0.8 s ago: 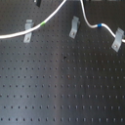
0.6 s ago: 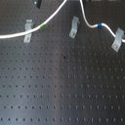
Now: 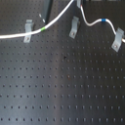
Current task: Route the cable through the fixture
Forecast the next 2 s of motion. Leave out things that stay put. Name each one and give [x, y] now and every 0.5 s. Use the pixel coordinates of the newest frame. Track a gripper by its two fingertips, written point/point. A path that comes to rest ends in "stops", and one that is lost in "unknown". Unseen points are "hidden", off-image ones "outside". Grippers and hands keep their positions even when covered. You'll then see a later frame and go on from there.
white cable with colored bands: [68, 5] [68, 7] [66, 5] [67, 7] [66, 6]
robot gripper: [79, 8]/[81, 6] [76, 11]/[79, 10] [71, 12]/[74, 11] [72, 14]/[75, 13] [70, 14]/[73, 13]

